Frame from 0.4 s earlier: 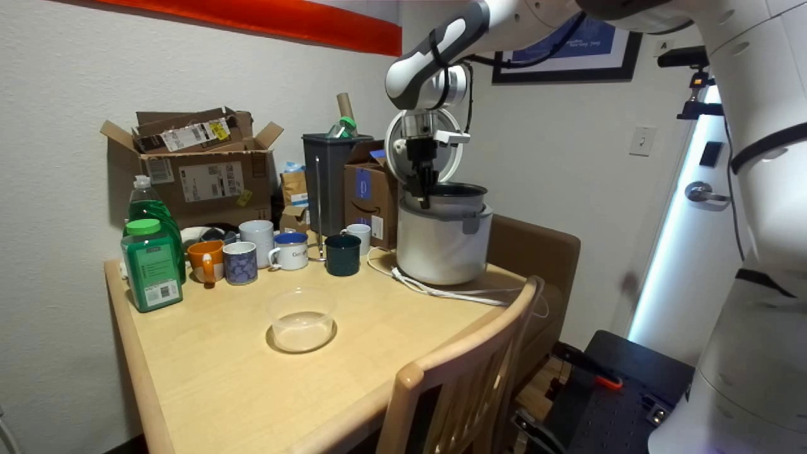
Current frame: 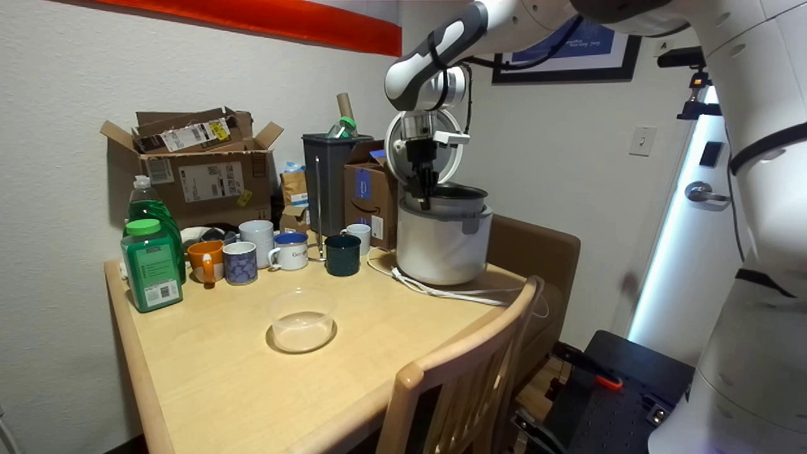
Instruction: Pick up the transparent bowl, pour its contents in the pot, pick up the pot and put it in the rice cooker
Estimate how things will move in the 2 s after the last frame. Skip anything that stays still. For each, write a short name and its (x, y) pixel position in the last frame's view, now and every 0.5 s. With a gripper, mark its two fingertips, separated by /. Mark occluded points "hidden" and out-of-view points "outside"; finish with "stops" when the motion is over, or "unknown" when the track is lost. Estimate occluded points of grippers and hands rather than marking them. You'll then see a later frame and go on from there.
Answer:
gripper: (427, 210)/(425, 211) (426, 211)/(422, 212) (420, 206)/(420, 206) (410, 192)/(410, 192) (396, 184)/(396, 184)

